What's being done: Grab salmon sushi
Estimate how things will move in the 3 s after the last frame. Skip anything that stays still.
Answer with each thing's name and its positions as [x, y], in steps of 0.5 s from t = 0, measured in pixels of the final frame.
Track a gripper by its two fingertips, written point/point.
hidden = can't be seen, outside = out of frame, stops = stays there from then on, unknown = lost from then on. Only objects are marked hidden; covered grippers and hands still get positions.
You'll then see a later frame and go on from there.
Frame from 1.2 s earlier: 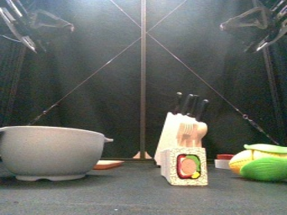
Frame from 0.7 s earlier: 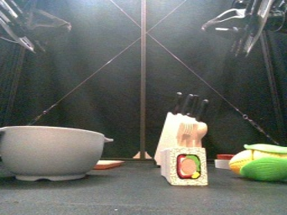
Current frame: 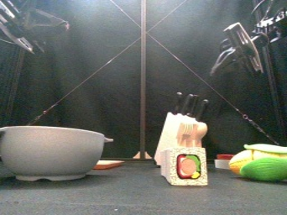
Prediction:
left gripper: [68, 25]/[67, 27] [68, 27]/[67, 30] [68, 29]/[67, 32] [68, 31]/[67, 34] [68, 32]/[67, 35] stops
right gripper: [211, 75]/[213, 73] [241, 106]/[243, 106] [235, 121]/[242, 122] [229, 136]/[242, 138] [225, 147]/[241, 149] [223, 155]/[240, 157] [221, 164]/[239, 165]

